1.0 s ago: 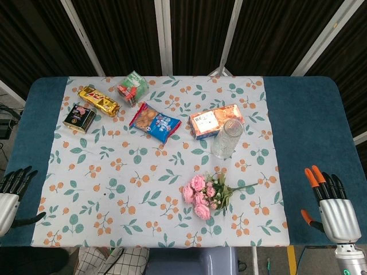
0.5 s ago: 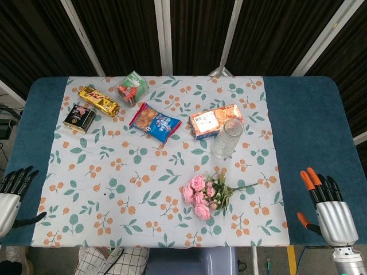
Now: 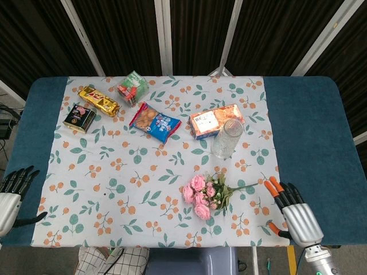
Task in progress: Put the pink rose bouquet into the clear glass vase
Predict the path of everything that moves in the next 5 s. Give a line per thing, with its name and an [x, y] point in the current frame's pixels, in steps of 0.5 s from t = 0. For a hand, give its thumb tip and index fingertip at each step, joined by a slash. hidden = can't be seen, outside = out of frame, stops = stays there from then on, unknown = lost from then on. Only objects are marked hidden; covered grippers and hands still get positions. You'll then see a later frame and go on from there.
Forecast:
pink rose bouquet: [209, 195] [209, 195] [209, 195] [208, 194] [208, 200] [211, 189] [236, 154] [261, 113] [262, 88] [254, 83] [252, 90]
right robot hand: [270, 223]/[265, 182] [233, 217]/[227, 179] [223, 211]/[214, 173] [212, 207]/[202, 169] [209, 204]/[203, 186] [214, 192]/[209, 178] [240, 160]/[240, 144] [258, 123]/[267, 109] [251, 97]/[266, 87] [243, 90]/[258, 83] [242, 95]/[256, 89]

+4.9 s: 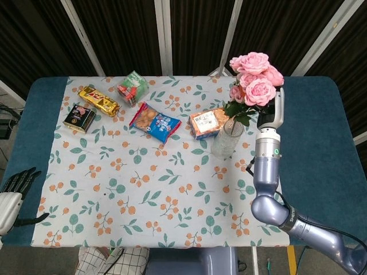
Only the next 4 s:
pink rose bouquet: [252, 88] [252, 98] [247, 103] [243, 108] [242, 111] [244, 116] [249, 122] stops
right robot hand: [242, 92]/[256, 87] [241, 104]/[255, 98] [237, 109]/[251, 102] [233, 112]/[247, 105] [228, 114]/[249, 99] [227, 122]/[255, 95] [230, 140]/[258, 113] [236, 156]/[263, 128] [245, 164]/[271, 136]

